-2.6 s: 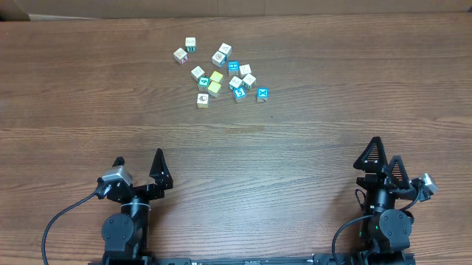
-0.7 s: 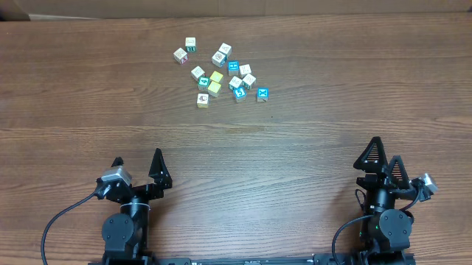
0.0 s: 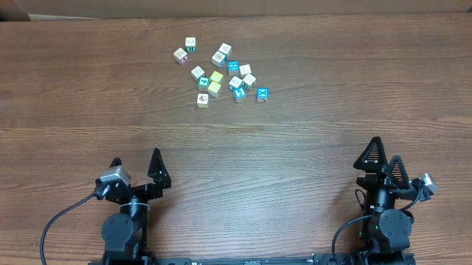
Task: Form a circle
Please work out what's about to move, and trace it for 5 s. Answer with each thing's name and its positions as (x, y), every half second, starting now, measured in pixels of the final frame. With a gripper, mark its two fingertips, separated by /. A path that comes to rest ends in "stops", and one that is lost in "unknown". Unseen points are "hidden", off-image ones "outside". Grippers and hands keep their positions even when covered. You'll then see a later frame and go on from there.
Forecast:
robot's left gripper: (120, 160)/(154, 151) (120, 160)/(154, 151) (120, 160)/(154, 151) (120, 160)/(154, 151) (119, 158)/(154, 150) (115, 152)/(152, 147) (108, 155)/(148, 152) (85, 142)/(136, 139) (108, 95)/(155, 92) (136, 103)/(174, 99) (143, 106)/(179, 102)

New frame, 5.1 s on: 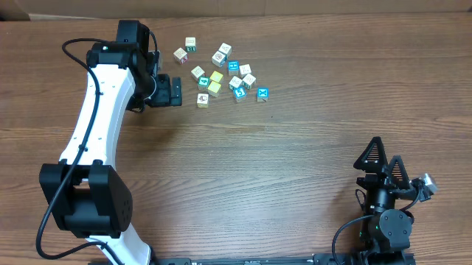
robot's left gripper: (143, 105)/(179, 101) (164, 92)/(178, 90) (188, 86)/(201, 84) (195, 99)/(210, 98) (197, 99)/(211, 98) (195, 98)/(209, 97) (197, 99)/(208, 98) (198, 99)/(208, 99) (198, 101)/(208, 100) (199, 101)/(208, 101) (197, 105)/(203, 105)

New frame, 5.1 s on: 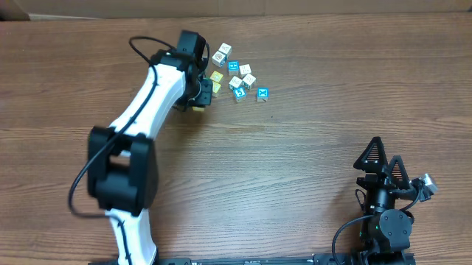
robot's left gripper: (197, 101)/(203, 101) (193, 92)/(200, 93) (194, 112)/(201, 113) (207, 127)/(213, 129) (211, 123)/(217, 126) (213, 130)/(219, 132) (213, 129)/(219, 132) (212, 127)/(220, 130) (211, 127)/(221, 131) stops

